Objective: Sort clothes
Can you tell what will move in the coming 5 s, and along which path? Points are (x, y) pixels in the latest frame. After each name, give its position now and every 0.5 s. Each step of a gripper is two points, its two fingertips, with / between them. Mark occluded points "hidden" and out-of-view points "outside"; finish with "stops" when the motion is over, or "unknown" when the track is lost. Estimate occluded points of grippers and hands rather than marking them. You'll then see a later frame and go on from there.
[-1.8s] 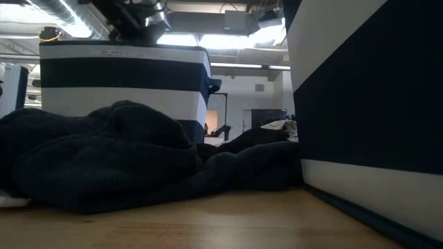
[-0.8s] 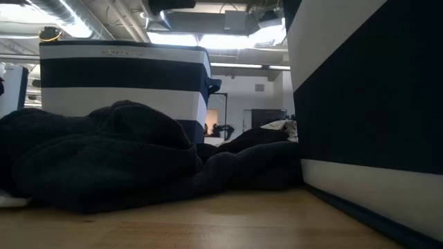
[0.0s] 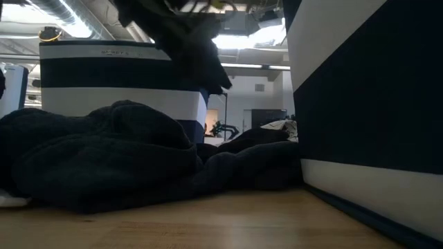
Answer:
white patterned cloth: (271, 140) (271, 140) (271, 140) (269, 140) (267, 140) (262, 138) (255, 132) (245, 123) (226, 104) (207, 85) (189, 67)
robot's left gripper: (221, 89)/(227, 84) (226, 130)/(237, 125) (228, 139)/(241, 133) (226, 156)/(240, 152) (229, 169)/(240, 168) (236, 168)/(236, 168) (238, 138)/(239, 138) (233, 98)/(233, 98) (215, 74)/(215, 74) (194, 37)/(194, 37) (181, 2)/(181, 2)

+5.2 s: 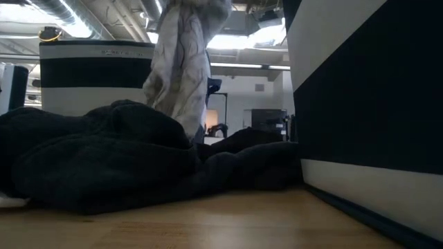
white patterned cloth: (182, 61) (183, 38) (163, 21) (155, 23) (154, 39) (158, 47) hidden hidden hidden hidden hidden
robot's left gripper: outside outside outside outside (142, 15)/(142, 15) (139, 45)/(140, 45) (145, 71)/(145, 72) (148, 75)/(150, 75) (146, 74)/(154, 75) (149, 50)/(156, 47) (167, 21)/(172, 12)

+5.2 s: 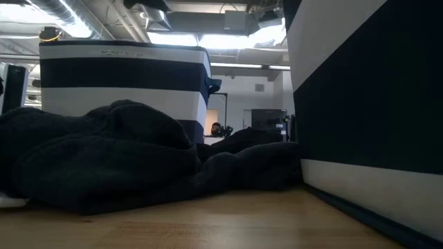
black garment: hidden hidden hidden hidden hidden hidden hidden (12, 98) (39, 84) (88, 72) (134, 62)
robot's left gripper: (166, 8)/outside outside (62, 12)/outside outside outside outside outside outside (82, 35)/(82, 35) outside outside

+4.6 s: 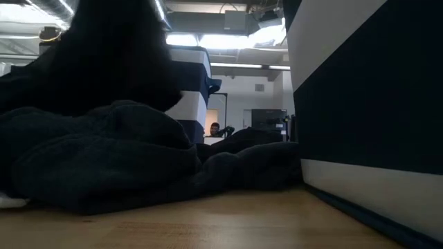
black garment: (104, 71) (141, 60) (152, 41) (121, 21) (205, 15) hidden (251, 8) (285, 38) (295, 46) (296, 48) (296, 50)
robot's right gripper: (335, 88)/(335, 89) (335, 88)/(335, 89) (335, 88)/(335, 89) (335, 88)/(335, 89) (335, 88)/(335, 89) (335, 88)/(335, 89) (335, 88)/(335, 89) (335, 88)/(335, 89) (335, 88)/(335, 89) (335, 88)/(335, 90) (334, 98)/(334, 99)

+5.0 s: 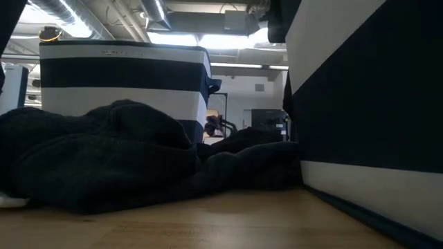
black garment: (296, 50) (290, 50) (288, 50) (285, 50) (284, 50) (284, 50) (285, 50) (286, 50) (285, 49) (290, 29) (291, 24)
navy and white striped basket: (373, 109) (368, 110) (365, 110) (363, 111) stops
robot's left gripper: outside outside outside outside outside (259, 37)/(254, 30) (280, 25)/(274, 19) (298, 18)/(294, 12) outside outside outside

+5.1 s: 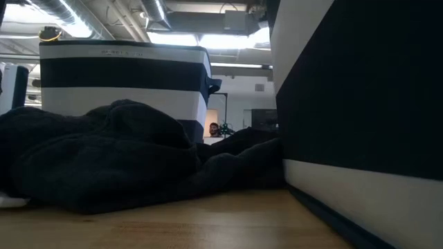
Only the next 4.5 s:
navy and white striped basket: (362, 112) (362, 112) (362, 112) (362, 112) (364, 110) (366, 105) (368, 104) (368, 109) stops

